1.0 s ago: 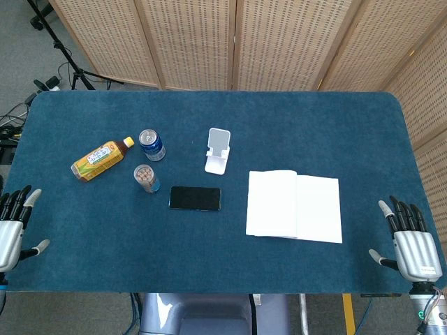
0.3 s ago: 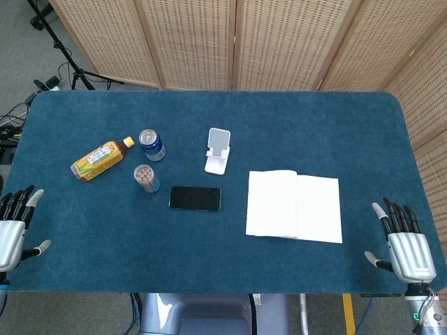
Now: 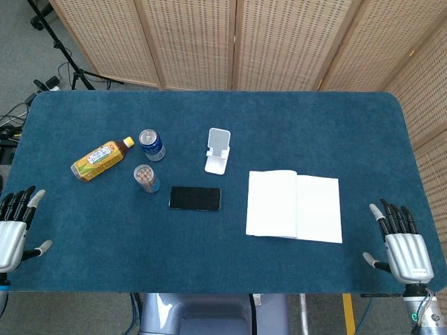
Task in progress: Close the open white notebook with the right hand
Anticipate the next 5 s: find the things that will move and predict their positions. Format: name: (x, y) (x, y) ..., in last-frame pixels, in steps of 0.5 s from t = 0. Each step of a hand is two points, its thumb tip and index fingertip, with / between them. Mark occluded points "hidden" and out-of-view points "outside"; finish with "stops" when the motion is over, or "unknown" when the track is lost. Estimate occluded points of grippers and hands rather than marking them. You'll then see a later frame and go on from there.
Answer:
white notebook: (294, 205) (294, 205) (294, 205) (294, 205) (294, 205) (294, 205) (294, 205) (294, 205) (294, 205) (295, 204) (301, 198)
left robot hand: (50, 242)/(43, 191) (50, 241)/(41, 190) (50, 241)/(41, 189) (50, 240)/(42, 189) (52, 240)/(45, 189) (54, 241)/(47, 190) (55, 241)/(49, 191) (55, 241)/(49, 191) (56, 242)/(51, 191) stops
right robot hand: (364, 254)/(371, 205) (354, 255)/(360, 207) (312, 258)/(315, 211) (293, 252)/(296, 207) (280, 251)/(281, 206) (274, 249)/(274, 204) (273, 244)/(273, 200) (272, 240)/(271, 198) (272, 238)/(272, 195) (274, 236)/(275, 195) (282, 228)/(284, 193)

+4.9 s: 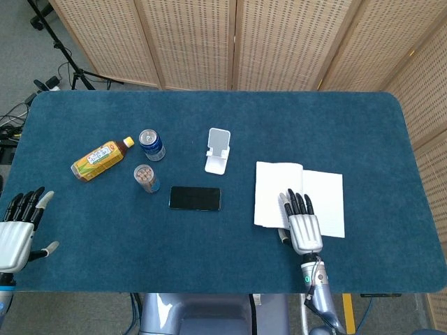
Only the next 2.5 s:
white notebook: (299, 199) (307, 196) (319, 195) (323, 199) stops
right robot hand: (280, 229)/(281, 194) (289, 225)/(296, 191) (300, 222)/(313, 187) (315, 218)/(334, 186) (319, 220)/(331, 184) (346, 237)/(351, 197)

